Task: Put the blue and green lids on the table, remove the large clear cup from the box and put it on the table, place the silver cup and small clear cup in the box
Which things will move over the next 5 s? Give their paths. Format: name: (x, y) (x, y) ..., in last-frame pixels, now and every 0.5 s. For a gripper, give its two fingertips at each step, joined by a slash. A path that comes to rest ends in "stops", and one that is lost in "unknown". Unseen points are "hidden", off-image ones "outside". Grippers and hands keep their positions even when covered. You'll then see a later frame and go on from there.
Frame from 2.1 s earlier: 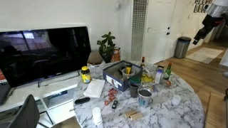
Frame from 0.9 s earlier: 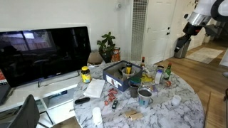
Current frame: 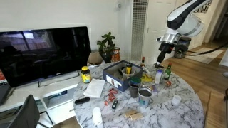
green lid: (135, 80) (135, 80) (135, 80) (135, 80) (135, 80) (135, 80) (135, 78) (141, 73) (151, 80) (161, 92) (162, 97)
blue lid: (135, 82) (135, 82) (135, 82) (135, 82) (135, 82) (135, 81) (135, 79) (141, 74) (150, 81) (160, 92) (161, 96)
gripper: (157, 68)/(157, 68) (157, 70)/(156, 70) (150, 75)/(147, 74) (145, 81)/(141, 78) (140, 81)/(137, 77) (137, 81)/(136, 78) (136, 77)/(136, 76) (142, 72)/(141, 71) (154, 74)/(153, 74) (160, 89)/(160, 88) (160, 93)/(159, 94)

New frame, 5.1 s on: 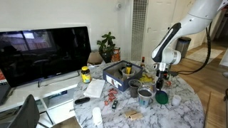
large clear cup: (128, 75) (128, 75) (128, 75) (128, 75) (128, 75) (128, 75) (128, 75) (127, 73) (126, 70) (126, 76) (127, 83)
yellow bottle with black cap: (129, 70) (129, 70) (129, 70) (128, 70) (128, 70) (127, 70) (127, 70) (127, 68) (126, 65) (125, 70) (125, 74)
gripper: (159, 93)/(158, 94) (157, 79)/(155, 82) (149, 64)/(144, 66) (142, 66)/(136, 66) (138, 69)/(131, 70) (136, 71)/(131, 71) (133, 73)/(132, 73) (131, 73)/(131, 73) (128, 65)/(128, 65) (127, 59)/(126, 59) (127, 73)/(127, 73)

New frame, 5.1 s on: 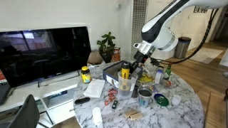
large clear cup: (127, 84) (130, 101) (132, 113) (137, 124) stops
yellow bottle with black cap: (125, 76) (127, 91) (130, 102) (132, 118) (131, 122) stops
gripper: (127, 78)/(127, 78) (128, 90)/(128, 90) (130, 98)/(130, 98) (130, 118)/(130, 118) (129, 119)/(129, 120) (124, 108)/(127, 116) (124, 88)/(126, 98) (137, 83)/(140, 91) (141, 82)/(146, 90) (142, 84)/(150, 91) (139, 84)/(148, 91)

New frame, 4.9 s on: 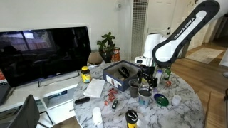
silver cup: (145, 97) (145, 97) (145, 97) (145, 96) (143, 94) (145, 89) (146, 79) (146, 74) (139, 68) (131, 64) (127, 69)
small clear cup: (134, 89) (134, 89) (134, 89) (134, 89) (134, 87) (135, 84) (138, 75) (139, 70) (136, 65) (132, 61) (130, 66)
gripper: (140, 84)/(150, 91) (137, 84)/(146, 91) (135, 86)/(144, 92) (136, 89)/(141, 93) (137, 89)/(139, 91) (139, 86)/(141, 87) (143, 72)/(143, 73) (142, 70)/(143, 71) (137, 62)/(137, 63) (132, 59)/(132, 60) (129, 66)/(129, 66)

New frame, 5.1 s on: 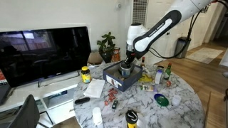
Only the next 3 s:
silver cup: (126, 69) (125, 75) (125, 76) stops
small clear cup: (130, 66) (130, 72) (130, 74) stops
gripper: (129, 67)/(128, 67) (129, 72)/(129, 73) (128, 75)/(127, 76) (130, 76)/(126, 79) (129, 69)/(123, 73) (130, 62)/(124, 66) (134, 56)/(127, 60)

